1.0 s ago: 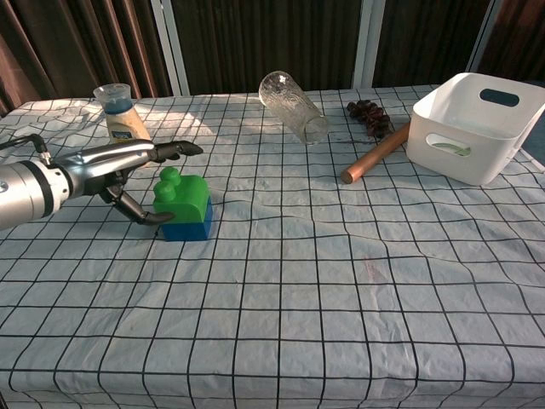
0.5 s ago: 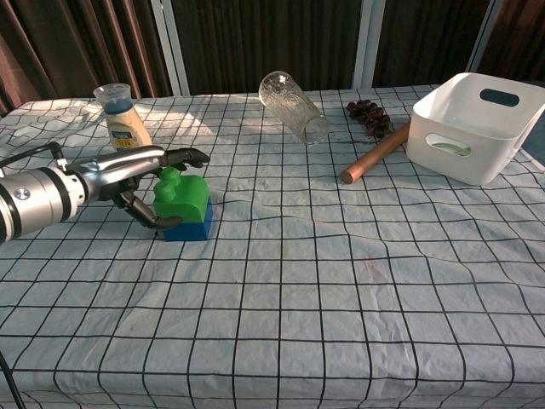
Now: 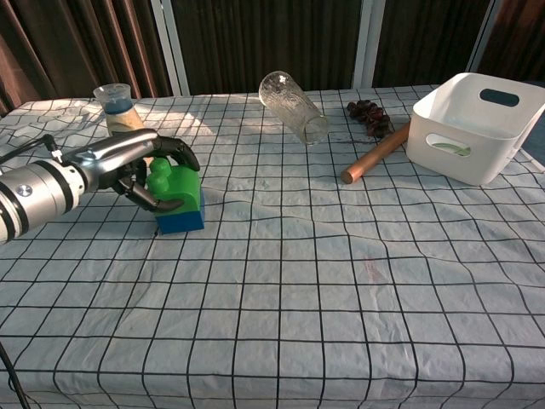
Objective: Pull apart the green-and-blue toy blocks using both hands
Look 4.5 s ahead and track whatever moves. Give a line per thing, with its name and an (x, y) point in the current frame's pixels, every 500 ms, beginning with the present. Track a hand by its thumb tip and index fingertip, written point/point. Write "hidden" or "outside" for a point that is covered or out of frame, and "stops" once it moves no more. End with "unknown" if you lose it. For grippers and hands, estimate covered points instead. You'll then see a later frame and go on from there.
green toy block: (174, 187) (159, 148) (166, 129) (180, 126) (183, 127) (184, 129) (185, 126) (164, 100) (106, 146) (120, 193)
blue toy block: (180, 210) (182, 171) (196, 151) (210, 148) (213, 149) (214, 152) (216, 150) (252, 145) (335, 174) (365, 193)
left robot hand: (183, 203)/(198, 169) (166, 155)/(184, 113) (174, 132)/(192, 87) (189, 130)/(207, 84) (191, 131)/(209, 85) (192, 134)/(211, 88) (194, 131)/(213, 85) (170, 103)/(191, 56) (113, 150)/(130, 112) (110, 214)/(128, 153)
right robot hand: outside (535, 140)/(484, 49) (415, 132)/(370, 54) (299, 141)/(266, 77) (269, 164)/(242, 100) (252, 173)/(229, 107) (247, 170)/(234, 110) (283, 162)/(266, 107) (361, 185)/(337, 141) (402, 204)/(363, 144)

